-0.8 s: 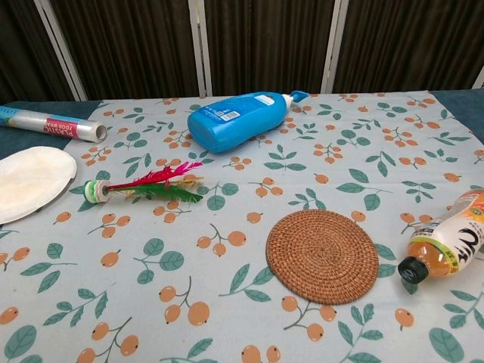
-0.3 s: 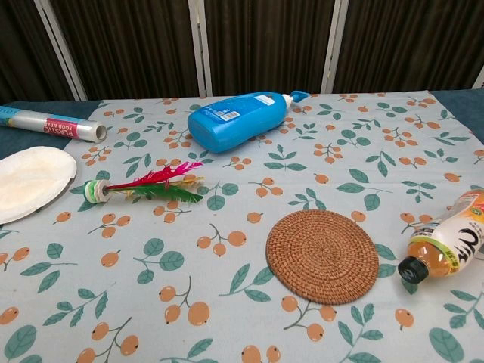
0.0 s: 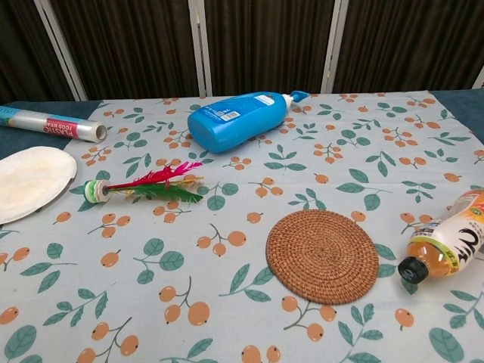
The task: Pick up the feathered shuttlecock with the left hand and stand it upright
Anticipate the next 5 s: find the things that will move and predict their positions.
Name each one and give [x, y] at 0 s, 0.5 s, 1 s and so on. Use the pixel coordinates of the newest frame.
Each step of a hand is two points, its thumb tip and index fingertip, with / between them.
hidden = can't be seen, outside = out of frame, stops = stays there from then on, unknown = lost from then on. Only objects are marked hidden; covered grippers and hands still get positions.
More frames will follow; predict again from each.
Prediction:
feathered shuttlecock: [144, 185] [144, 185] [144, 185] [144, 185] [138, 186] [135, 185] [138, 178] [166, 153] [169, 128] [159, 129] [142, 142]
left robot hand: outside [76, 161]/[84, 147] [155, 186]/[162, 171] [178, 185]/[183, 171] [171, 182]/[175, 176] [168, 178]/[171, 175] [167, 168]/[170, 164] [172, 134]/[177, 130] [155, 103]/[159, 97] [137, 104]/[140, 98] [128, 119]/[132, 113]

